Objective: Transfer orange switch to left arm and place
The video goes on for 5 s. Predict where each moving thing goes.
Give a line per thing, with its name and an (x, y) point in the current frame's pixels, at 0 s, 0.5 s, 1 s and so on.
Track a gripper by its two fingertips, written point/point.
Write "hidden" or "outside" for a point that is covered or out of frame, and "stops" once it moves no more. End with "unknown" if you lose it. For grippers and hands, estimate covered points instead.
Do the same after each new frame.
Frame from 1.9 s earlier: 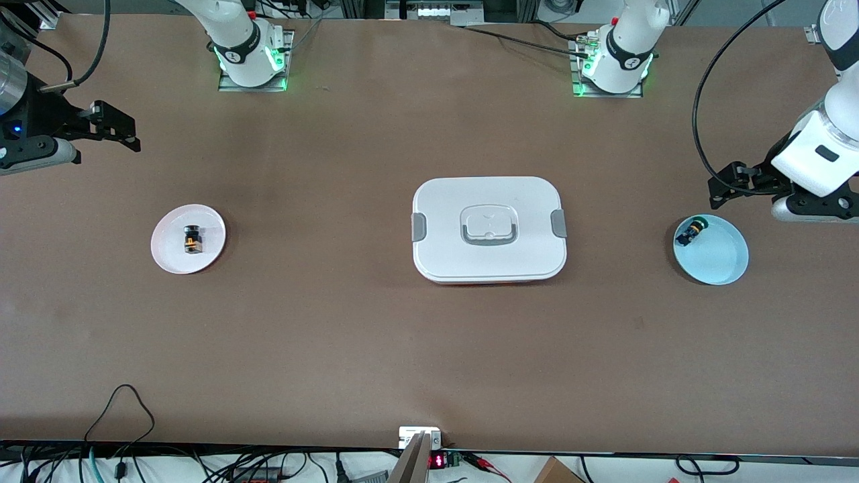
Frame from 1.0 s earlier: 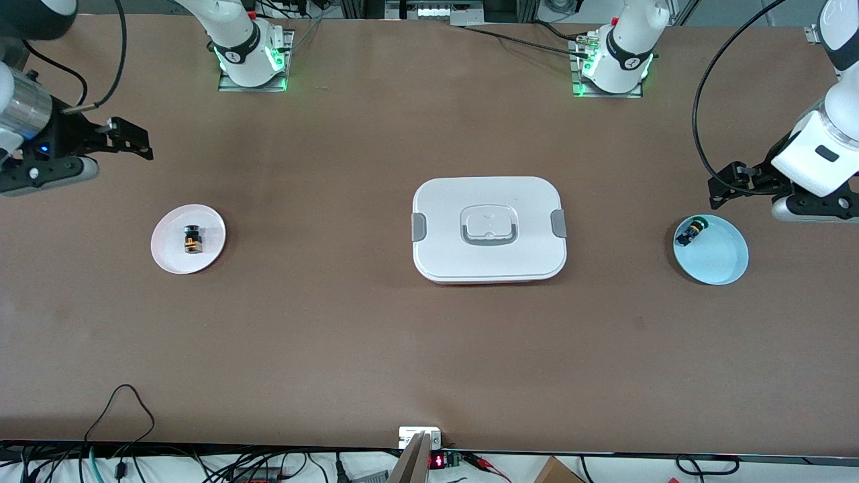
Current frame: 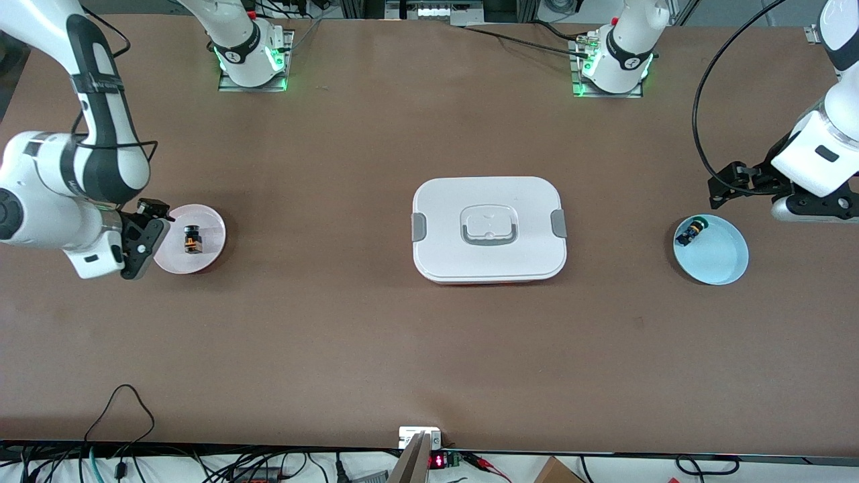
orange and black switch: (193, 239) (193, 239) (193, 239) (193, 239) (193, 239) (193, 239) (193, 239) (202, 235) (256, 220) (381, 205) (469, 184)
robot's left gripper: (714, 204)/(771, 206) (714, 204)/(771, 206) (714, 204)/(771, 206) (714, 204)/(771, 206) (714, 205)/(771, 206) (717, 212)/(774, 213) (716, 214)/(773, 215) (717, 214)/(774, 215) (717, 215)/(774, 216) (712, 212)/(768, 213) (665, 168)/(709, 174)
robot's right gripper: (150, 255)/(170, 221) (173, 266)/(184, 231) (181, 260)/(187, 226) (184, 259)/(189, 225) (187, 257)/(192, 224) (189, 257)/(194, 225) (191, 254)/(194, 229) (199, 252)/(202, 226) (253, 237)/(254, 208) (386, 221)/(386, 187) (490, 202)/(494, 162)

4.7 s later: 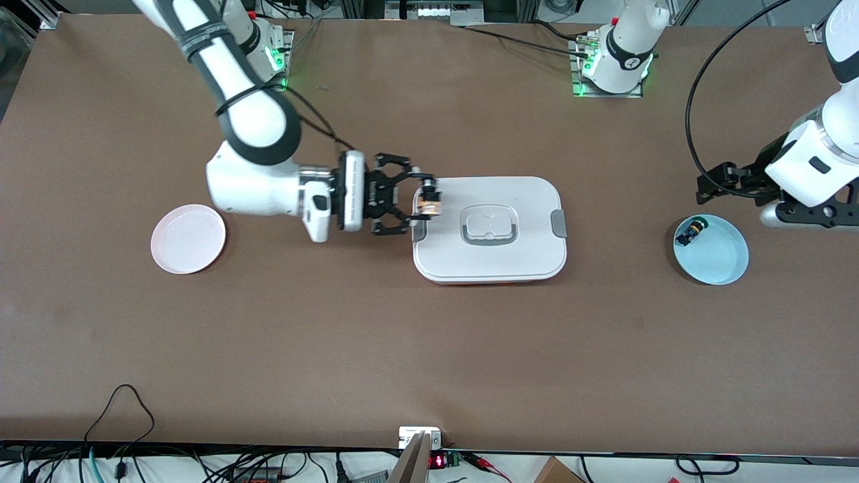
orange and black switch: (429, 199) (491, 176) (532, 168) (541, 178) (543, 178) (544, 178) (544, 178) (549, 177) (586, 184) (626, 192) (646, 196)
robot's left gripper: (699, 198)/(752, 201) (646, 154)/(682, 162) (612, 164)/(624, 169) (588, 165)/(586, 176) (579, 179)/(570, 191) (541, 181)/(534, 191) (538, 184)/(535, 190) (543, 185)/(539, 190) (559, 187)/(560, 194) (614, 190)/(622, 199) (652, 192)/(663, 203)
robot's right gripper: (431, 216)/(433, 179) (509, 194)/(513, 152) (541, 185)/(546, 140) (542, 201)/(547, 157) (543, 199)/(549, 156) (543, 199)/(549, 156) (544, 199)/(549, 155) (539, 206)/(546, 154) (501, 233)/(505, 174) (391, 238)/(378, 179) (258, 206)/(235, 153)

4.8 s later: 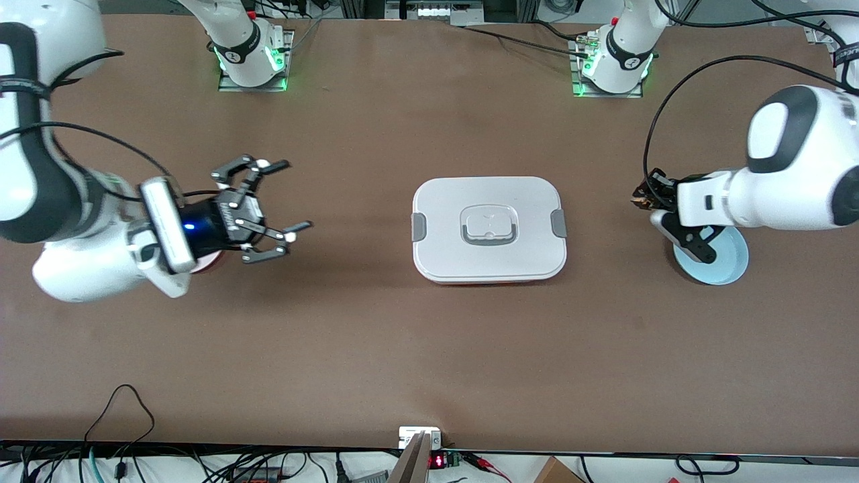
orange and black switch: (646, 196) hidden hidden hidden hidden hidden hidden (718, 258) stops
robot's left gripper: (636, 193)/(647, 202) (682, 201)/(693, 213) (715, 236)/(721, 249) (714, 252)/(717, 264) (712, 251)/(715, 266) (713, 243)/(718, 278) (694, 219)/(706, 254) (659, 187)/(689, 214) (675, 157)/(719, 179) (721, 160)/(772, 170) (706, 186)/(754, 190)
robot's right gripper: (317, 221)/(296, 166) (182, 192)/(164, 136) (89, 199)/(102, 143) (75, 191)/(120, 155) (102, 194)/(154, 182) (119, 207)/(168, 199) (108, 204)/(159, 196) (105, 205)/(156, 198) (106, 206)/(158, 199) (106, 210)/(158, 202) (106, 214)/(158, 205)

